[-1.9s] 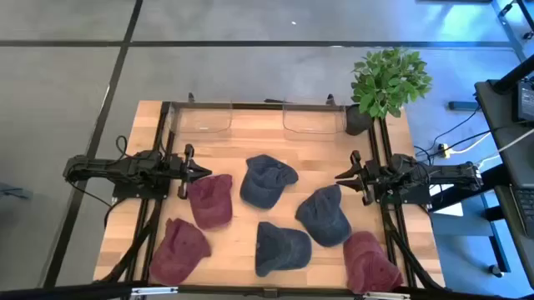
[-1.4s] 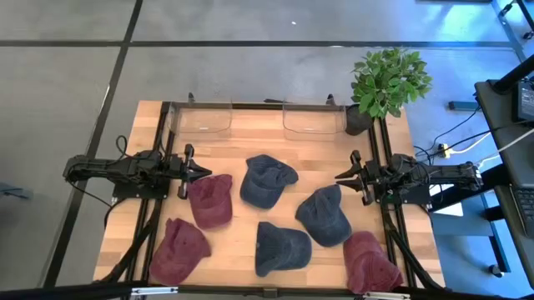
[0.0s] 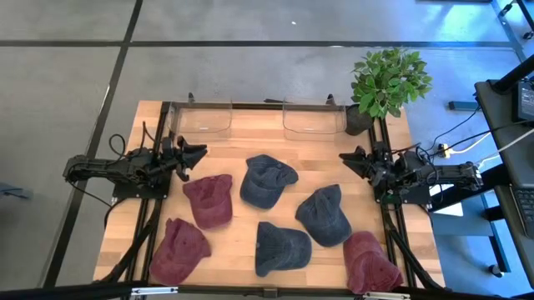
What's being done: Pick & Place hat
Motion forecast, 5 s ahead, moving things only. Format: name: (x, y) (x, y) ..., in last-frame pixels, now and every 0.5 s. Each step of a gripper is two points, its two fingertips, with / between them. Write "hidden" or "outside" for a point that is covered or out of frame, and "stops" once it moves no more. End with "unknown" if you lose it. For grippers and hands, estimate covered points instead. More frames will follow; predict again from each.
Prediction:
navy blue cap: (324, 216) (324, 216) (324, 216) (323, 214) (323, 212) (324, 211) (325, 209) (308, 174) (292, 140) (281, 110) (291, 103)
robot's right gripper: (343, 161)/(339, 155) (328, 173)/(328, 165) (316, 197)/(316, 188) (314, 199)/(314, 190) (319, 193)/(320, 184) (322, 194)/(322, 186) (322, 193)/(322, 191) (315, 190)/(315, 189) (299, 150)/(299, 148) (299, 90)/(300, 90) (304, 81)/(306, 81)

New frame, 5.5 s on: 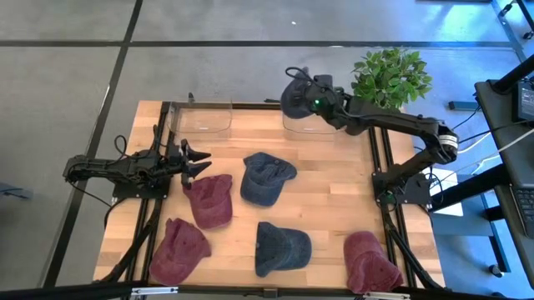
navy blue cap: (300, 97) (307, 104) (315, 110) (324, 113) (330, 114) stops
robot's right gripper: (305, 86)/(308, 86) (317, 94)/(320, 94) (320, 103)/(322, 102) (333, 103)/(336, 103) (331, 107)/(338, 105) (321, 99)/(335, 96) (278, 148)/(282, 135) (319, 223)/(324, 208) (362, 261)/(372, 249) (374, 264)/(384, 254) (372, 269)/(379, 262)

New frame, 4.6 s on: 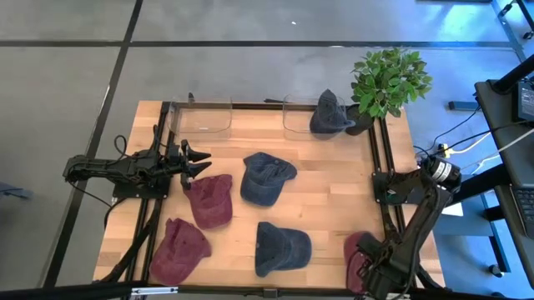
maroon cap: (370, 264) (369, 265) (359, 257) (332, 218) (310, 161) (308, 160) (306, 159) (304, 160) (302, 160) (299, 162) (296, 162)
robot's left gripper: (211, 156)/(212, 163) (211, 156)/(211, 162) (209, 152)/(209, 159) (222, 159)/(221, 168) (262, 177)/(262, 185) (281, 173)/(282, 182) (282, 167)/(283, 176) (280, 162)/(282, 171) (281, 166)/(283, 175) (280, 163)/(283, 172) (281, 165)/(282, 169)
robot's right gripper: (374, 264)/(384, 253) (374, 267)/(379, 261) (371, 253)/(371, 253) (347, 220)/(347, 220) (320, 166)/(320, 166) (312, 164)/(312, 164) (311, 165)/(311, 165) (310, 165)/(311, 165) (311, 164)/(311, 164) (306, 166)/(306, 166) (304, 166)/(304, 166)

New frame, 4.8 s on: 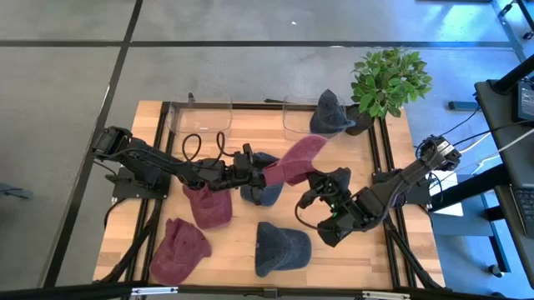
maroon cap: (296, 163) (295, 162) (272, 162) (237, 134) (197, 111) (189, 107) (187, 108) (184, 109) stops
robot's left gripper: (280, 161)/(282, 170) (282, 167)/(282, 168) (266, 157)/(267, 158) (227, 127)/(227, 127) (195, 96)/(195, 96) (190, 98)/(190, 98) (177, 101)/(178, 101) (177, 100)/(178, 100) (173, 97)/(181, 98) (176, 95)/(185, 98) (206, 146)/(208, 154)
robot's right gripper: (305, 166)/(305, 166) (304, 165)/(304, 165) (301, 173)/(310, 167) (302, 180)/(313, 169) stops

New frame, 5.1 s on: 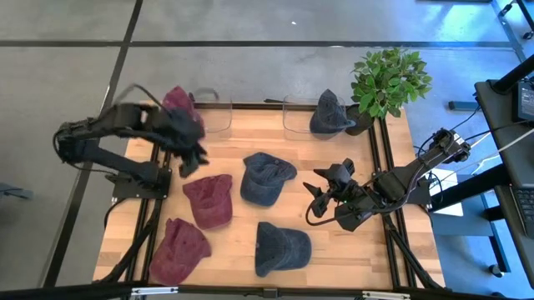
maroon cap: (209, 201) (209, 201) (209, 201) (210, 200) (210, 199) (213, 199) (212, 199) (229, 151) (210, 94) (201, 101) (195, 108)
robot's left gripper: (207, 156)/(208, 164) (207, 177)/(210, 185) (207, 180)/(211, 191) (211, 175)/(216, 186) (211, 178)/(214, 187) (216, 183)/(216, 184) (211, 177)/(211, 177) (221, 146)/(221, 146) (198, 88)/(198, 88) (195, 84)/(196, 84) (193, 97)/(193, 97)

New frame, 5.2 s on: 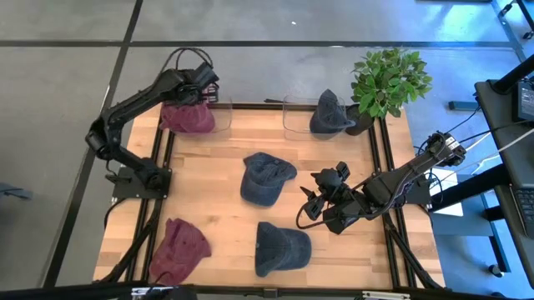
navy blue cap: (267, 178) (267, 178) (267, 178) (267, 178) (267, 178) (267, 178) (267, 178) (267, 178) (269, 176) (273, 174) (291, 137)
robot's left gripper: (193, 99)/(193, 99) (191, 102)/(193, 102) (187, 103)/(194, 103) (174, 92)/(183, 92) (203, 109)/(209, 113) (225, 166)/(222, 175) (214, 169)/(210, 178) (214, 169)/(210, 178) (214, 169)/(210, 178) (215, 167)/(211, 176) (217, 167)/(214, 176)
robot's right gripper: (301, 187)/(311, 175) (301, 187)/(311, 175) (301, 187)/(311, 175) (299, 184)/(310, 172) (282, 166)/(292, 157) (274, 165)/(284, 157) (271, 162)/(281, 156) (272, 165)/(281, 160) (278, 166)/(279, 165) (276, 156)/(277, 155) (294, 114)/(296, 113)

